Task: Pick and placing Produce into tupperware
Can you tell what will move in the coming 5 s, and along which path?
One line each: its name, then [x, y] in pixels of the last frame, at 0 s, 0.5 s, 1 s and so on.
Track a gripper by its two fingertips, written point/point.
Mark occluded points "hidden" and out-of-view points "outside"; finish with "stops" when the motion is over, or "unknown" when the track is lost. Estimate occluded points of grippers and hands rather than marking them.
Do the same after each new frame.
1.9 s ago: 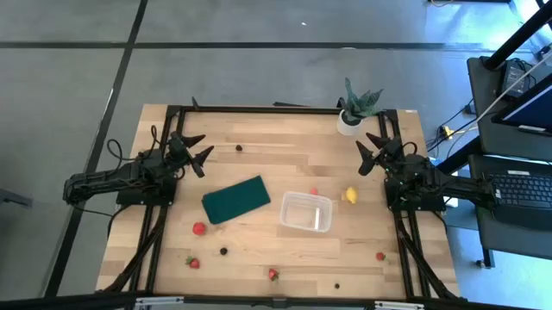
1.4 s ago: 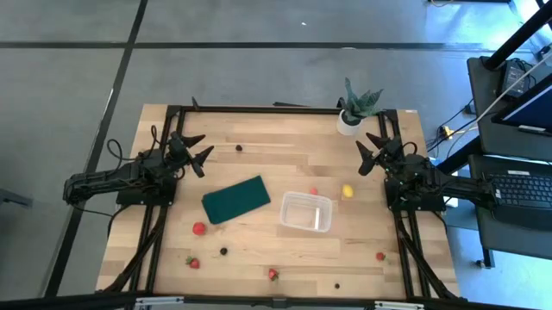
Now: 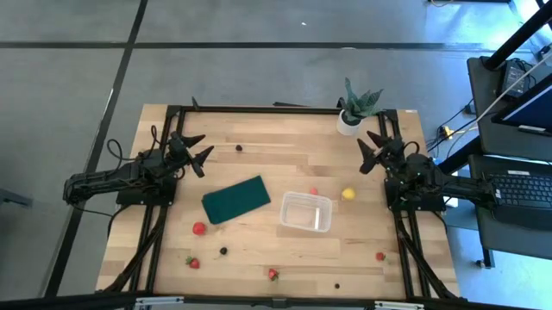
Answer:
robot's right gripper: [358, 139]/[367, 132] [361, 136]/[368, 130] [356, 143]/[364, 132] [354, 151]/[357, 139] [351, 156]/[358, 145] [348, 163]/[356, 148] [349, 191]/[355, 175] [346, 192]/[354, 177] [353, 191]/[368, 180] [351, 191]/[365, 180] [345, 192]/[359, 181]

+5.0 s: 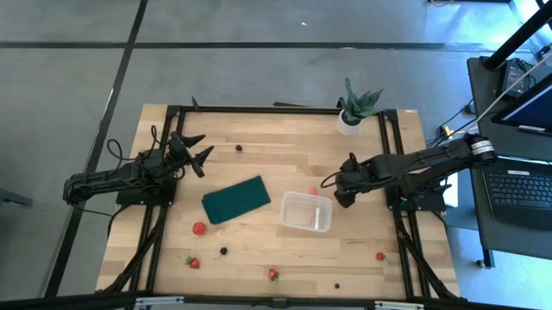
robot's right gripper: [345, 192]/[359, 181] [344, 197]/[355, 182] [344, 203]/[356, 190] [340, 205]/[353, 194] [338, 204]/[350, 193] [332, 204]/[342, 191] [332, 203]/[343, 191] [334, 202]/[341, 194] [334, 202]/[341, 194] [327, 197]/[334, 188] [304, 201]/[307, 191]

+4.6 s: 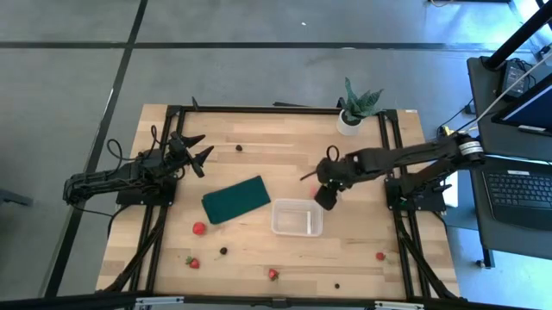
yellow lemon: hidden [307, 195] [306, 213] [306, 222] [306, 226] stops
robot's right gripper: [320, 194]/[327, 185] [303, 205]/[306, 195] [304, 220]/[306, 208] [305, 220]/[306, 206] [316, 186]/[317, 172] [325, 181]/[325, 169] [318, 190]/[317, 178] [315, 190]/[314, 178] [315, 195]/[314, 182] [314, 196]/[313, 187] [314, 194]/[313, 189]

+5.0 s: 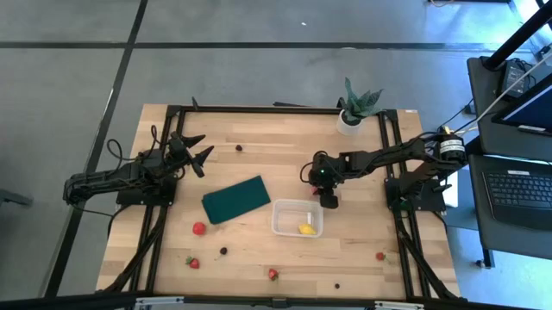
small pink fruit: [315, 191] [308, 180] [302, 200] [302, 216] [305, 220] [308, 218] stops
robot's right gripper: [314, 194]/[313, 189] [309, 179]/[309, 174] [301, 207]/[299, 202] [302, 226]/[302, 219] [302, 229]/[302, 219] [326, 237]/[326, 224] [366, 247]/[367, 233] [381, 251]/[385, 239] [381, 258]/[383, 245] [380, 262]/[381, 249] [380, 262]/[382, 249]

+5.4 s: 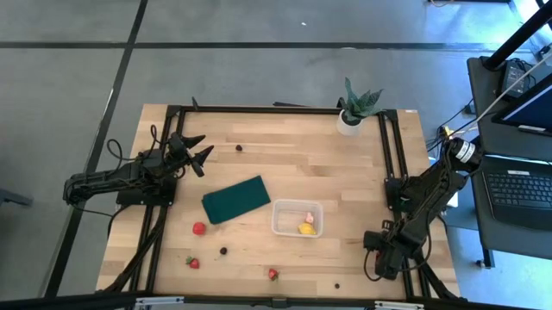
red strawberry: [380, 257] [375, 257] [346, 242] [310, 216] [302, 213] hidden [292, 224] stops
robot's right gripper: [380, 260]/[382, 249] [380, 259]/[381, 252] [341, 252]/[343, 246] [307, 208]/[309, 201] [299, 219]/[300, 212] [299, 221]/[300, 213] [302, 229]/[303, 221] [333, 265]/[336, 250] [342, 283]/[341, 262] [340, 287]/[338, 268] [341, 291]/[339, 276]

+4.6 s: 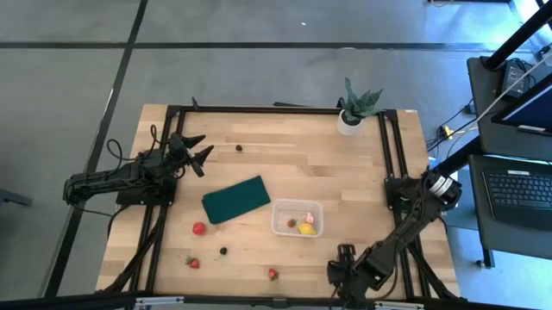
robot's right gripper: [341, 288]/[339, 270] [340, 291]/[338, 276] [339, 292]/[337, 277] [338, 289]/[336, 275] [338, 284]/[337, 276] [337, 282]/[337, 278] [329, 254]/[329, 250] [302, 222]/[303, 219] [301, 222]/[302, 217] [300, 226]/[303, 214] [286, 186]/[292, 168]

